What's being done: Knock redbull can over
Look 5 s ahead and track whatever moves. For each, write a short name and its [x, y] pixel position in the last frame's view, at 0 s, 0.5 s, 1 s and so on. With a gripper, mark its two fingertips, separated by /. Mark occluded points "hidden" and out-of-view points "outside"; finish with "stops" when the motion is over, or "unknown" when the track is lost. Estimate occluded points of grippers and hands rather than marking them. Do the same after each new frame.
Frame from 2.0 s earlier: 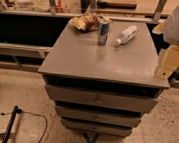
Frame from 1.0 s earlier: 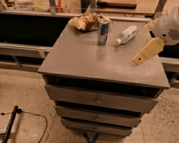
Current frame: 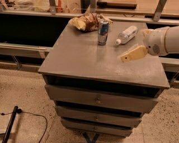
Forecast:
blue and silver Red Bull can: [103, 32] [103, 32] [103, 32] [103, 32] [103, 32] [103, 32] [103, 32] [103, 32] [103, 32] [103, 31] [105, 30]
robot gripper with yellow fingers: [119, 59]/[141, 31] [117, 57]/[141, 31] [110, 52]/[136, 29] [102, 49]/[127, 29] [98, 47]/[123, 28] [95, 44]/[120, 27] [91, 40]/[116, 26] [91, 40]/[113, 28] [93, 38]/[107, 30] [96, 36]/[106, 30] [99, 36]/[109, 29]

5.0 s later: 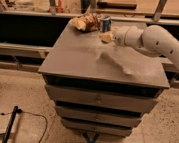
blue and silver Red Bull can: [105, 30] [109, 30] [111, 32] [109, 31] [108, 33] [107, 37] [105, 43] [105, 46] [104, 48] [103, 50] [101, 51]
robot gripper with yellow fingers: [99, 36]/[109, 29] [103, 38]/[112, 28] [106, 41]/[114, 28] [105, 40]/[112, 25] [106, 42]/[109, 26] [108, 45]/[108, 30] [107, 50]/[105, 36] [106, 53]/[103, 39] [106, 55]/[103, 42] [106, 56]/[102, 42] [107, 56]/[100, 39]

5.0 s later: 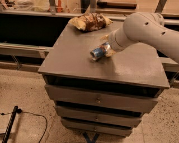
blue and silver Red Bull can: [101, 51] [98, 49] [100, 51] [96, 48] [99, 50] stops
robot gripper with yellow fingers: [107, 56]/[100, 39] [111, 60]/[99, 31] [112, 61]/[99, 28] [112, 61]/[99, 27] [112, 61]/[99, 27] [112, 61]/[99, 27] [112, 61]/[99, 27] [112, 61]/[99, 27] [112, 61]/[99, 27] [113, 61]/[101, 26] [117, 60]/[109, 21]

